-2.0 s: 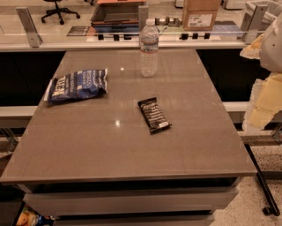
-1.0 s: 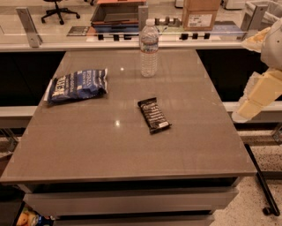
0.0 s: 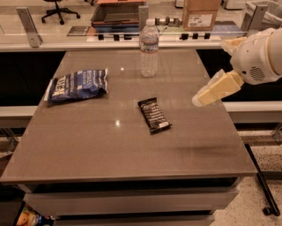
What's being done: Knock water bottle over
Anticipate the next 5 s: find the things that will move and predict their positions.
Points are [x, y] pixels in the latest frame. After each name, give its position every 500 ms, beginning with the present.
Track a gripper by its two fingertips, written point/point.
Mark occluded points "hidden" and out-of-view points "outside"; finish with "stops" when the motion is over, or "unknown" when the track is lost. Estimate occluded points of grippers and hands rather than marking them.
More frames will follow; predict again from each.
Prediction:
robot gripper with yellow fingers: [195, 102]/[222, 43] [186, 97]/[214, 43] [185, 95]/[215, 43] [181, 80]/[213, 32] [177, 66]/[212, 23] [168, 61]/[201, 24] [161, 58]/[191, 26] [155, 55]/[183, 28] [150, 53]/[176, 30] [147, 53]/[171, 32] [143, 54]/[166, 34]

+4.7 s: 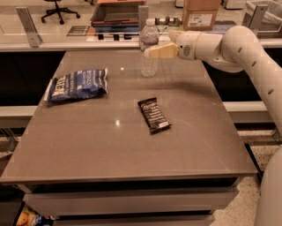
clear plastic water bottle: [149, 49] [149, 49] [149, 49] [149, 49] [149, 48] [148, 47] [148, 46] [152, 45] [157, 45] [159, 50] [160, 56]
robot gripper with yellow fingers: [146, 53]/[169, 33] [142, 54]/[164, 34] [140, 52]/[159, 36] [140, 48]/[149, 38] [140, 46]/[146, 38] [140, 45]/[145, 37] [139, 44]/[145, 36] [142, 44]/[146, 36] [145, 44]/[147, 36] [147, 51]/[149, 43] [148, 58]/[149, 49]

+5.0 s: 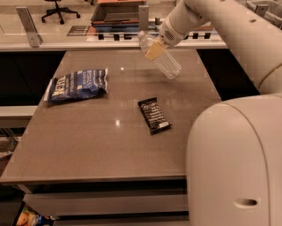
clear plastic water bottle: [160, 56] [155, 61] [143, 66] [135, 65] [136, 64] [135, 64] [137, 64] stops
robot gripper with yellow fingers: [148, 58]/[149, 49] [143, 65]/[144, 55] [131, 72]/[133, 62] [123, 71]/[125, 61] [123, 70]/[126, 60] [123, 69]/[125, 59] [125, 69]/[127, 59] stops

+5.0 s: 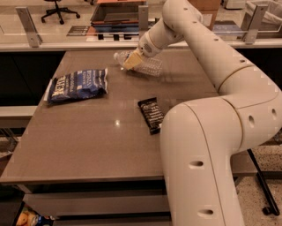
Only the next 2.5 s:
robot gripper with yellow fingers: [126, 68]/[128, 58] [126, 68]/[128, 58] [126, 68]/[128, 58] [125, 68]/[128, 58] [123, 71]/[130, 55] [121, 74]/[132, 53]

